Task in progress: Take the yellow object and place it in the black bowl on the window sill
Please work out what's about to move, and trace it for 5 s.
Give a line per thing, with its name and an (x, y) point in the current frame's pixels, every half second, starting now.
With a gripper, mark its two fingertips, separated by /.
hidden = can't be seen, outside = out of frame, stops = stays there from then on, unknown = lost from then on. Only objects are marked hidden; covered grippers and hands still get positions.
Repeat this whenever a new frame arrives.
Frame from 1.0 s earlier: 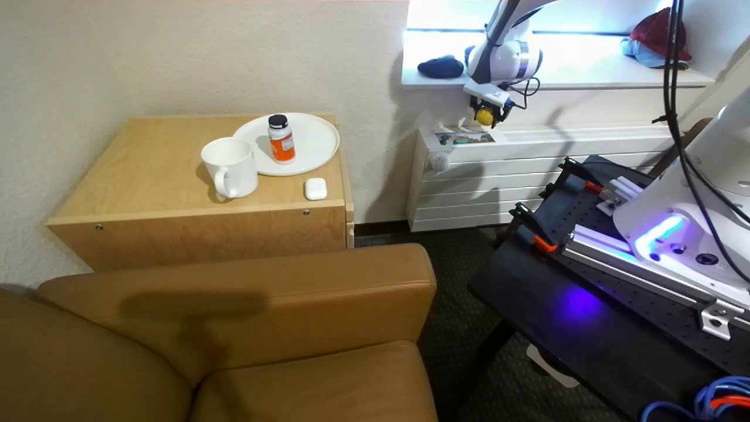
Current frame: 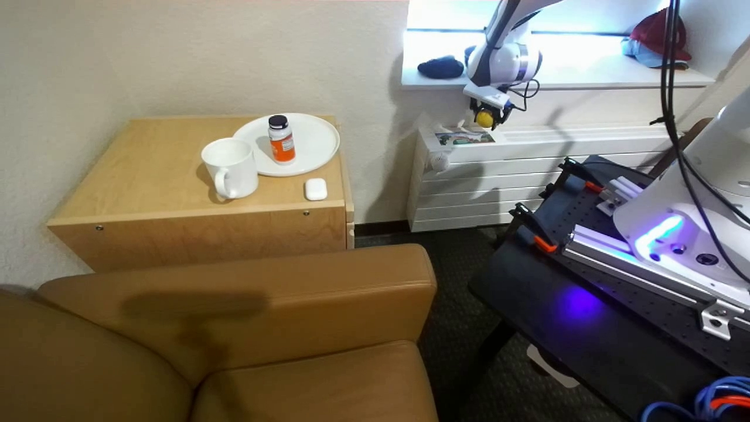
yellow lemon: (484, 117) (481, 127) (485, 128) (499, 102) (507, 53) (514, 35) (511, 42) (496, 40) (489, 47) (480, 55) (478, 56)
gripper: (493, 128)/(477, 122) (489, 139)/(473, 133) (494, 142)/(476, 137) (504, 102)/(486, 96) (513, 53)/(496, 44) (517, 45)/(500, 34) (516, 51)/(500, 40) (501, 53)/(486, 42) (495, 57)/(481, 47) (486, 69)/(472, 61) (486, 72)/(471, 65)

